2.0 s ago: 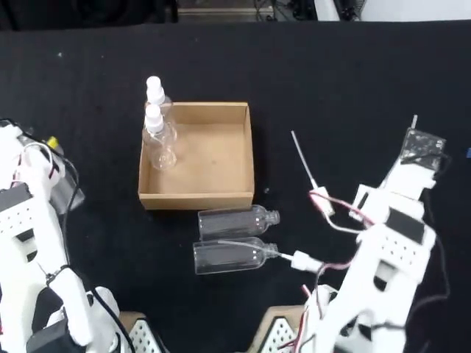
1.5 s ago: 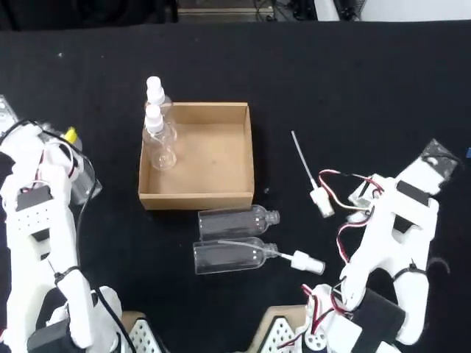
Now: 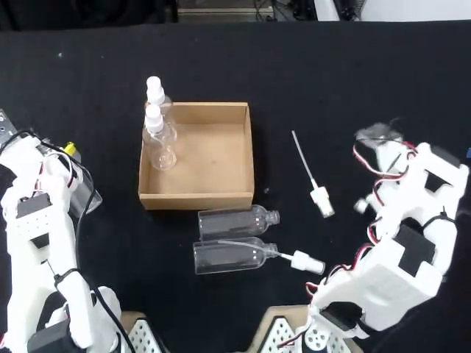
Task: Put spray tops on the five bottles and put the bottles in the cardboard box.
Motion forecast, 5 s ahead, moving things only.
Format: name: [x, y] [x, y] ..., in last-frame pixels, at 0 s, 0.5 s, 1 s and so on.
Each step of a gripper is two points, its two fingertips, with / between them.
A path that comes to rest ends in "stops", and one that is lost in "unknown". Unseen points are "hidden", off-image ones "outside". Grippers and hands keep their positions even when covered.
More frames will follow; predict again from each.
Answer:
clear plastic bottle: [74, 179] [74, 179] [74, 179] [84, 177] [108, 172] [132, 167] [161, 170] [187, 171] [201, 175] stops
white spray top with tube: [379, 190] [383, 190] [386, 191] [369, 172] [321, 126] [273, 79] [271, 67] [270, 64] [260, 66] [243, 68] [244, 75]
left gripper: [45, 140]/[71, 143] [45, 140]/[71, 143] [45, 140]/[71, 143] [55, 140]/[84, 142] [81, 141]/[114, 139] [107, 143]/[144, 136] [144, 143]/[182, 147] [177, 145]/[214, 157] [195, 147]/[232, 164] stops
right gripper: [364, 196]/[375, 206] [368, 196]/[379, 206] [371, 197]/[382, 207] [354, 173]/[369, 182] [308, 114]/[333, 117] [261, 55]/[296, 53] [259, 42]/[295, 38] [258, 40]/[293, 34] [246, 43]/[282, 35] [228, 48]/[265, 38] [231, 56]/[270, 47]

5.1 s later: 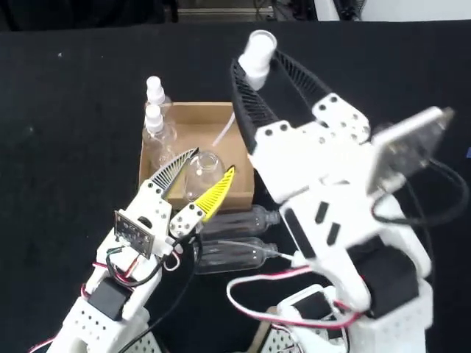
clear plastic bottle: [204, 176] [204, 176] [204, 176] [204, 176] [204, 176] [204, 176] [204, 176] [204, 176] [194, 174] [182, 170] [184, 163]
white spray top with tube: [247, 77] [203, 94] [213, 101] [225, 100] [232, 99] [221, 104] [211, 134] [208, 155] [200, 152] [188, 147] [190, 140]
left gripper: [198, 149]/[235, 166] [198, 149]/[235, 166] [198, 149]/[235, 166] [198, 149]/[235, 166] [198, 149]/[235, 166] [198, 149]/[235, 166] [198, 149]/[235, 166] [198, 149]/[235, 166] [188, 143]/[225, 160] [175, 142]/[212, 154] [176, 134]/[213, 146]
right gripper: [235, 59]/[274, 50] [183, 82]/[213, 65] [195, 90]/[227, 72] [209, 89]/[248, 73] [216, 86]/[258, 72] [205, 92]/[240, 75] [197, 117]/[234, 88] [246, 112]/[273, 92] [296, 132]/[322, 132] [294, 150]/[313, 151] [294, 149]/[313, 149]

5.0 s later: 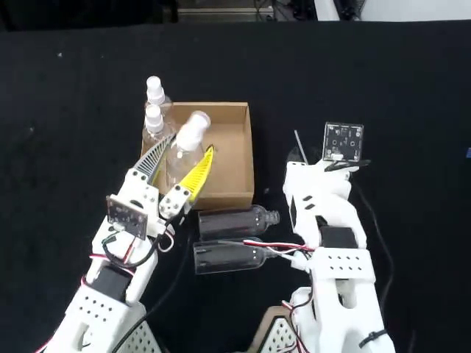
clear plastic bottle: [184, 163] [189, 164] [168, 158] [156, 155] [157, 154] [159, 151] [158, 147] [155, 155] [154, 159] [156, 157] [158, 154]
white spray top with tube: [190, 140] [196, 140] [169, 132] [153, 126] [154, 125] [156, 122] [155, 118] [152, 125] [150, 130] [151, 129] [153, 127]
left gripper: [176, 134]/[213, 146] [183, 135]/[217, 146] [157, 131]/[192, 136] [141, 129]/[177, 129] [142, 130]/[178, 130] [146, 128]/[180, 128] [144, 121]/[180, 121] [142, 132]/[175, 132] [140, 136]/[173, 135] [141, 132]/[175, 131] [143, 128]/[178, 127]

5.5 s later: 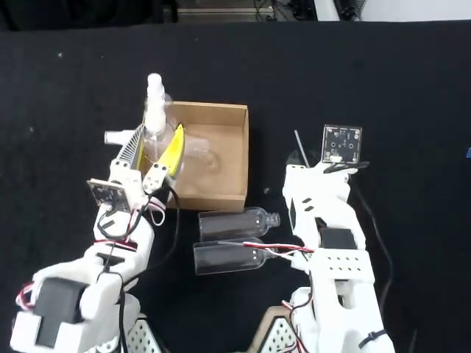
clear plastic bottle: [160, 151] [158, 142] [104, 141] [68, 155] [66, 166] [63, 171] [52, 176] [46, 179] stops
white spray top with tube: [155, 125] [153, 112] [91, 108] [47, 123] [43, 136] [40, 139] [28, 145] [19, 149] stops
clear bottle with white spray top: [161, 142] [161, 142] [161, 142] [161, 142] [161, 142] [161, 142] [161, 142] [160, 143] [158, 143] [161, 140] [166, 101]
left gripper: [145, 123]/[181, 123] [141, 114]/[180, 114] [81, 118]/[119, 110] [38, 135]/[75, 121] [34, 148]/[70, 132] [32, 154]/[67, 136] [21, 161]/[54, 142] [13, 164]/[46, 144] stops
right gripper: [294, 152]/[312, 152] [294, 152]/[312, 152] [294, 152]/[312, 152] [287, 148]/[305, 147] [234, 149]/[252, 143] [174, 155]/[200, 135] [159, 157]/[190, 124] [158, 157]/[180, 128] [158, 157]/[171, 134] [159, 153]/[174, 131] [159, 119]/[188, 96]

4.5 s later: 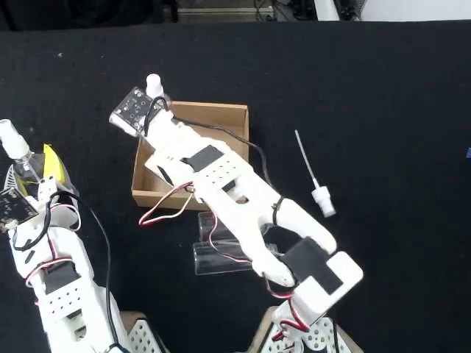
clear bottle with white spray top: [161, 140] [166, 101] [195, 94] [224, 86] [320, 83] [393, 101] [419, 129] [441, 152] [445, 155] stops
right gripper: [159, 153]/[174, 131] [159, 119]/[188, 96] [184, 111]/[215, 95] [209, 103]/[242, 93] [300, 89]/[333, 94] [369, 98]/[403, 113] [396, 124]/[429, 143] [420, 145]/[453, 169] [423, 145]/[463, 178] [421, 142]/[468, 179] [423, 138]/[469, 173]

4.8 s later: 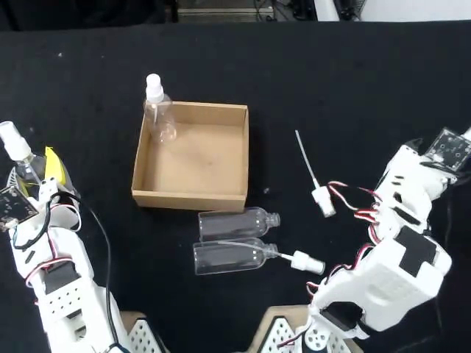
clear bottle with white spray top: [447, 157] [446, 156] [446, 154] [439, 149] [364, 112] [259, 98] [220, 109] [218, 117] [216, 121] [219, 119] [223, 117]
right gripper: [422, 139]/[470, 175] [425, 136]/[467, 170] [428, 133]/[465, 165] [424, 132]/[457, 156] [345, 101]/[379, 113] [237, 92]/[275, 92] [200, 103]/[235, 98] [199, 109]/[230, 103] [198, 113]/[227, 105] [200, 112]/[233, 102] [204, 111]/[241, 100]

